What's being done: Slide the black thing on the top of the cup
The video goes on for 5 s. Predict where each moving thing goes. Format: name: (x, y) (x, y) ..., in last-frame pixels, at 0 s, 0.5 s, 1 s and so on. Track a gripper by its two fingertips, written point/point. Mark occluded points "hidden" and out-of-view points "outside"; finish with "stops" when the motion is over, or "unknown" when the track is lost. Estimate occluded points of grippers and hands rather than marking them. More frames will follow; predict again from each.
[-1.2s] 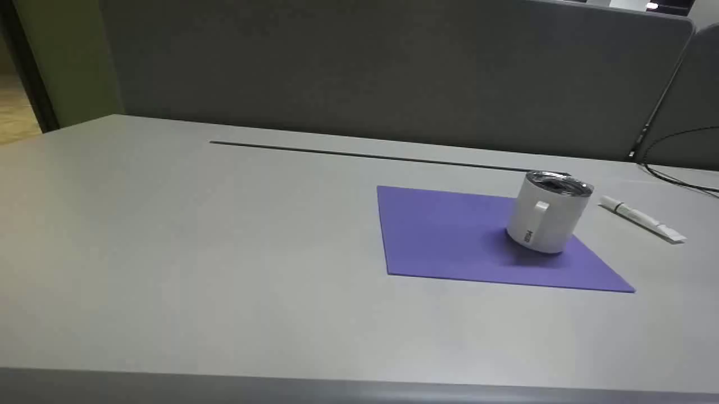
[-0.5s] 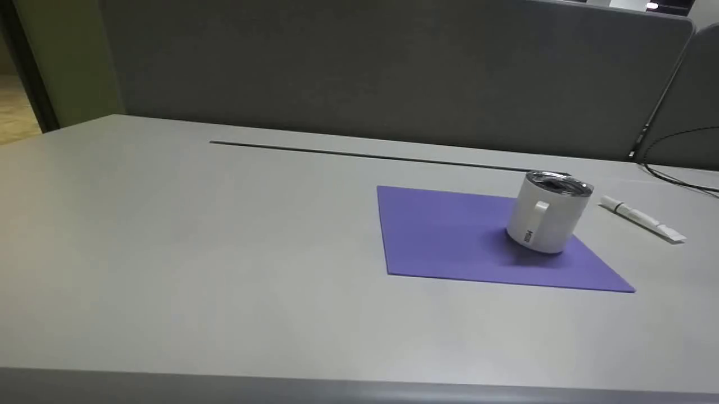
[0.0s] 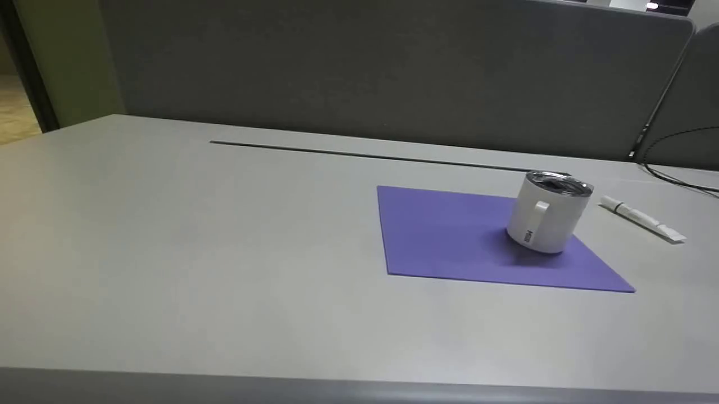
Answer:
black robot gripper: outside outside outside (685, 25)/(697, 25) (682, 26)/(693, 26) (661, 44)/(671, 45) (616, 87)/(625, 89) (598, 116)/(607, 118) (580, 145)/(588, 147) (567, 166)/(575, 167) (561, 177)/(569, 179)

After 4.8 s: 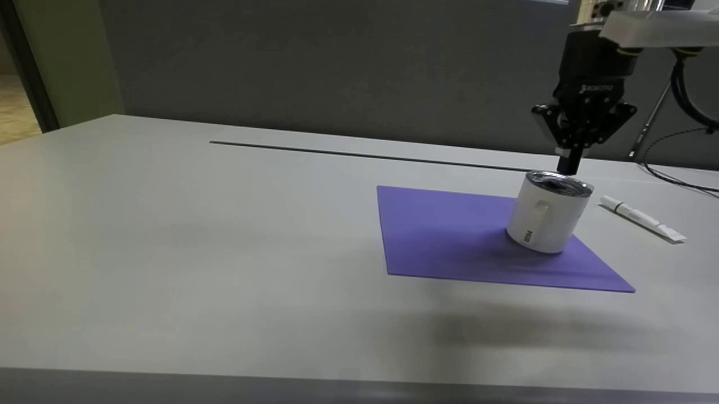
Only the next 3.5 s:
black robot gripper: (563, 173)/(571, 174) (559, 184)/(566, 186) (556, 185)/(564, 186) (551, 185)/(559, 186) (552, 181)/(560, 182) (554, 149)/(566, 150) (553, 121)/(587, 122) (550, 112)/(606, 112)

